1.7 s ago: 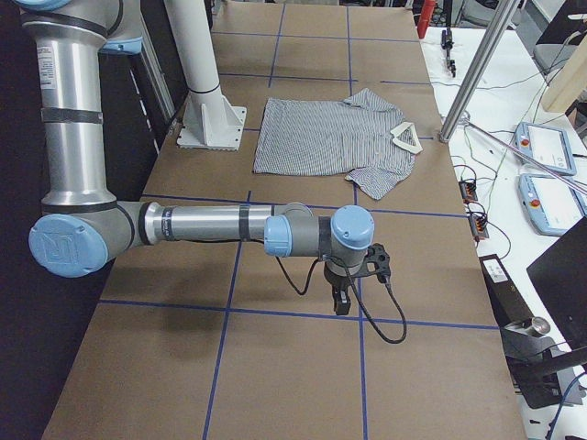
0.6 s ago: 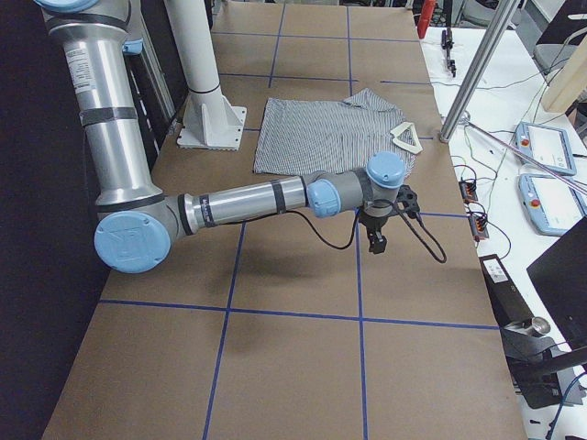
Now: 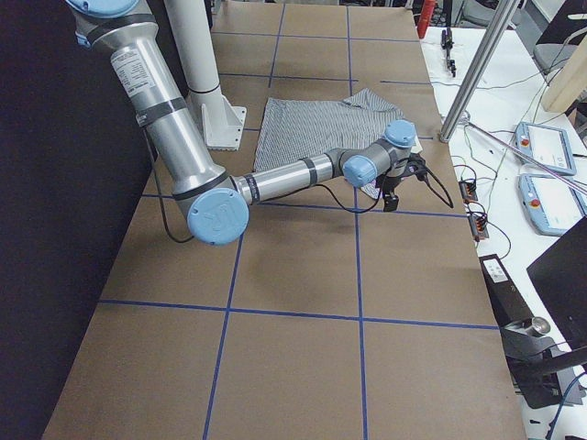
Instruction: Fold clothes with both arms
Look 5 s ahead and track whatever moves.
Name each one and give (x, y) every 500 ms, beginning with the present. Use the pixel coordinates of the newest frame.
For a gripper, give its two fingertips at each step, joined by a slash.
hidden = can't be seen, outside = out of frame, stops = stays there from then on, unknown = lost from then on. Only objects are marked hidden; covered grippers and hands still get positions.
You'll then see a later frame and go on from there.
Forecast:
robot's left gripper: outside/(353, 4) outside/(357, 5) outside/(358, 5) outside/(358, 5) outside/(358, 5) outside/(358, 5) outside/(358, 4) outside/(358, 5) outside/(358, 5) outside/(359, 5) (370, 12)/(367, 20)
robot's right gripper: (378, 189)/(386, 210) (382, 182)/(386, 201) (379, 183)/(383, 201) (375, 187)/(378, 205) (373, 190)/(376, 205) (374, 194)/(375, 200) (376, 185)/(376, 185) (363, 153)/(363, 153) (373, 140)/(373, 140) (378, 139)/(380, 144) (380, 128)/(383, 145)

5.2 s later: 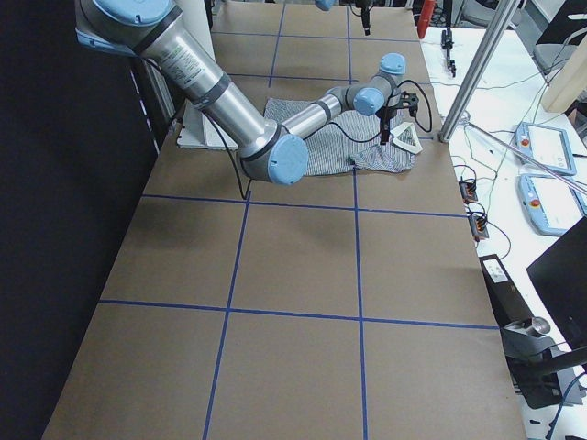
robot's left gripper: (368, 29)/(367, 36) (360, 65)/(362, 74) (362, 84)/(365, 94) (364, 87)/(366, 97) (365, 88)/(367, 97) (367, 93)/(367, 93) (371, 86)/(371, 86) (376, 101)/(376, 101) (375, 109)/(378, 113) (369, 100)/(374, 107) (344, 70)/(346, 76)
robot's right gripper: (381, 127)/(383, 145) (379, 146)/(383, 163) (378, 151)/(382, 168) (377, 151)/(381, 169) (378, 151)/(382, 168) (378, 151)/(382, 168) (377, 151)/(381, 169) (377, 148)/(382, 166) (378, 148)/(382, 166) (375, 147)/(377, 165) (335, 151)/(334, 169)

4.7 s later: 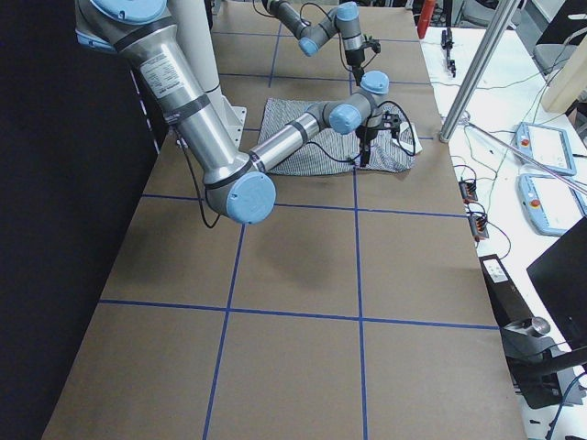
robot's left gripper: (360, 89)/(364, 96) (336, 62)/(337, 69) (324, 53)/(324, 60) (323, 53)/(323, 60) (323, 54)/(323, 60) (323, 54)/(323, 60) (323, 54)/(323, 61) (316, 63)/(318, 70) (284, 88)/(290, 95) (267, 96)/(272, 105) (266, 99)/(271, 108)
robot's right gripper: (363, 147)/(364, 166) (314, 152)/(311, 170) (266, 154)/(260, 171) (259, 159)/(254, 175) (261, 164)/(256, 179) (260, 167)/(257, 178) (259, 170)/(259, 172) (262, 166)/(262, 167) (266, 161)/(266, 162) stops

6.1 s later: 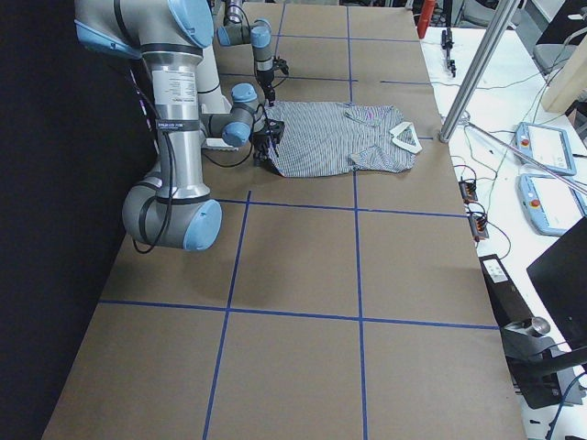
striped polo shirt: (335, 138) (335, 138) (334, 138) (327, 136) (317, 134) (315, 131) (323, 130) (329, 128) (332, 128) stops
robot's left gripper: (267, 100)/(271, 108) (269, 102)/(269, 103) (268, 100)/(268, 100) (247, 88)/(247, 88) (233, 69)/(233, 69) (256, 70)/(256, 70) (293, 67)/(293, 67) (328, 72)/(328, 72) (341, 81)/(341, 82) (343, 84)/(344, 84) (347, 80)/(347, 80)
robot's right gripper: (267, 160)/(267, 161) (267, 160)/(267, 161) (267, 158)/(267, 159) (256, 149)/(256, 150) (236, 141)/(236, 141) (270, 134)/(270, 135) (318, 135)/(318, 136) (349, 142)/(349, 142) (366, 156)/(366, 156) (371, 149)/(371, 149) (371, 147)/(371, 147)

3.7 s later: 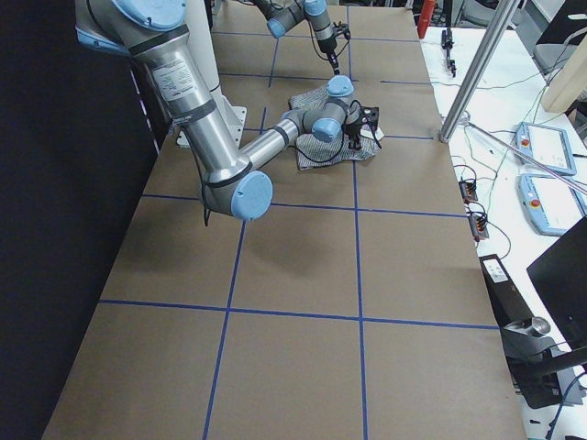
robot's left gripper: (336, 75)/(336, 75) (342, 83)/(342, 84) (345, 83)/(345, 83) (348, 79)/(348, 79) (350, 78)/(350, 78) (352, 80)/(352, 80) (352, 81)/(352, 81) (347, 74)/(351, 82) (341, 67)/(346, 75) stops
robot's right gripper: (358, 148)/(358, 148) (369, 155)/(369, 156) (372, 147)/(372, 147) (371, 148)/(371, 148) (371, 147)/(371, 147) (371, 146)/(371, 146) (370, 142)/(370, 143) (365, 134)/(364, 151) (341, 146)/(337, 164) (321, 154)/(318, 171) (315, 156)/(311, 172)

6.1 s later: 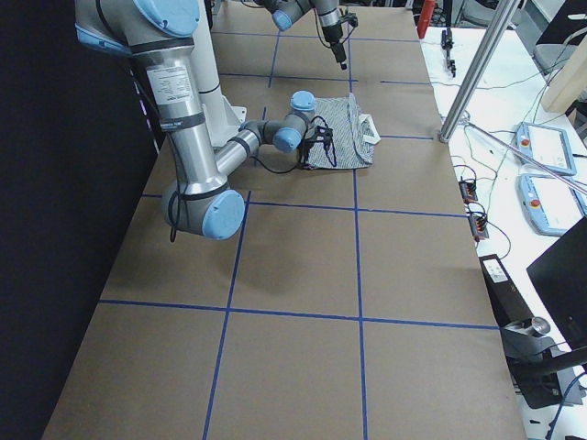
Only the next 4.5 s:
striped polo shirt: (334, 133) (315, 143) (295, 152) (286, 157) (286, 157) (286, 157) (286, 157) (287, 156) (290, 152) (294, 148)
robot's left gripper: (339, 64)/(344, 71) (339, 64)/(344, 71) (333, 70)/(337, 77) (298, 93)/(306, 101) (274, 106)/(283, 116) (274, 108)/(284, 118) (276, 109)/(285, 118) (280, 113)/(282, 116) (285, 112)/(285, 112) (306, 103)/(307, 103)
robot's right gripper: (305, 165)/(305, 165) (265, 171)/(265, 172) (237, 166)/(236, 170) (277, 136)/(271, 152) (295, 123)/(288, 142) stops

